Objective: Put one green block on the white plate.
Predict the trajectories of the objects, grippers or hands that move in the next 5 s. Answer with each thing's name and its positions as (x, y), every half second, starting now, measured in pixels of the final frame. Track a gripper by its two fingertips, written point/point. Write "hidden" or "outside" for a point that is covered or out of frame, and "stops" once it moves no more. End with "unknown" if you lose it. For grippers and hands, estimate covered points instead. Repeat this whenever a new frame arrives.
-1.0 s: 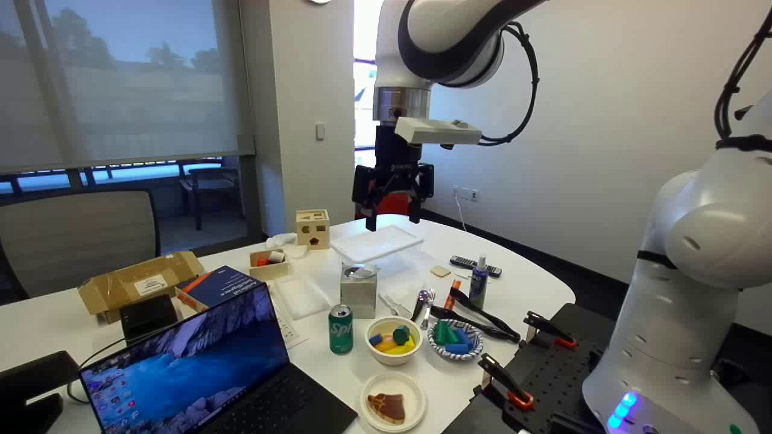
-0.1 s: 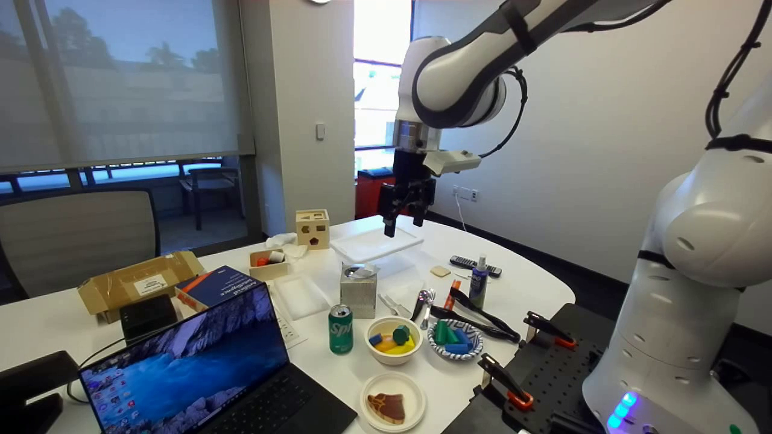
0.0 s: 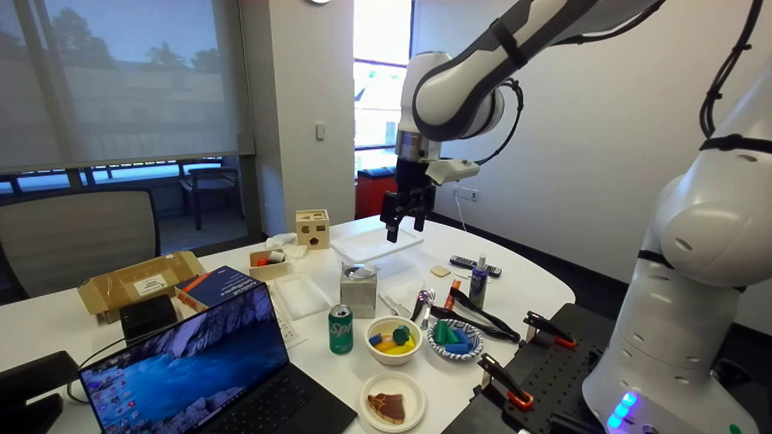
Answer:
green cylindrical block: (401, 335) (401, 335) (401, 335) (401, 335) (401, 335) (399, 333) (402, 328) (398, 317) (405, 346) (403, 361) (397, 372)
gripper: (416, 229)/(391, 239) (417, 275)/(397, 289) (417, 309)/(398, 324) (409, 323)/(391, 337) (406, 325)/(389, 337) (400, 332)/(390, 339) (401, 329)/(393, 336) (396, 317)/(388, 324) (403, 346)/(392, 356) (406, 360)/(394, 371) (397, 370)/(385, 381)

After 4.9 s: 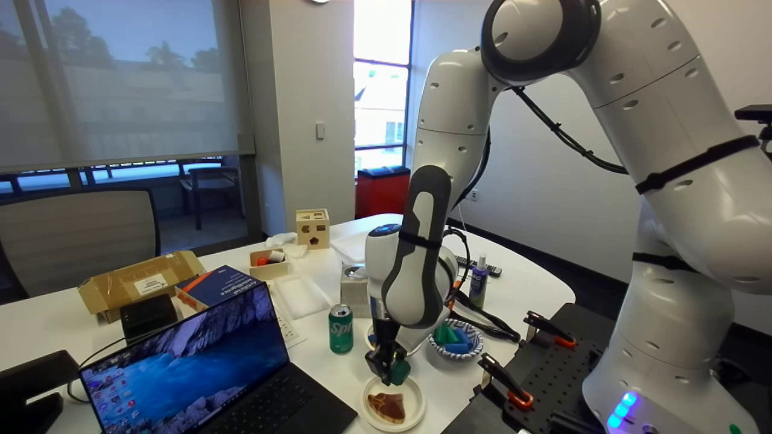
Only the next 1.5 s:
gripper: (398, 369)/(386, 381) (390, 373)/(378, 384) (393, 364)/(371, 385) (378, 340)/(352, 359)

